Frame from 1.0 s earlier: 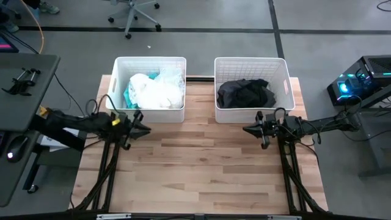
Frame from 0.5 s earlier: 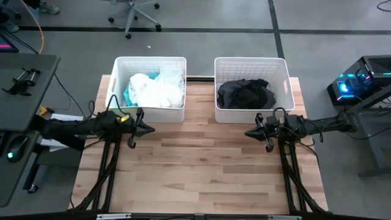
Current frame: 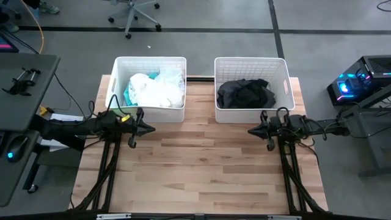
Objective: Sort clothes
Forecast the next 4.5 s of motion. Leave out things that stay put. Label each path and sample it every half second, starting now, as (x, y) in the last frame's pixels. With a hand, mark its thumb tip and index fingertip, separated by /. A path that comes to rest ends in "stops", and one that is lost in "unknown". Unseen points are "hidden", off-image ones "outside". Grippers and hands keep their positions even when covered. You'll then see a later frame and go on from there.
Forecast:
human hand: outside outside outside outside outside outside (19, 160)/(13, 147) (18, 149)/(11, 137) (20, 149)/(14, 137) (20, 149)/(14, 137)

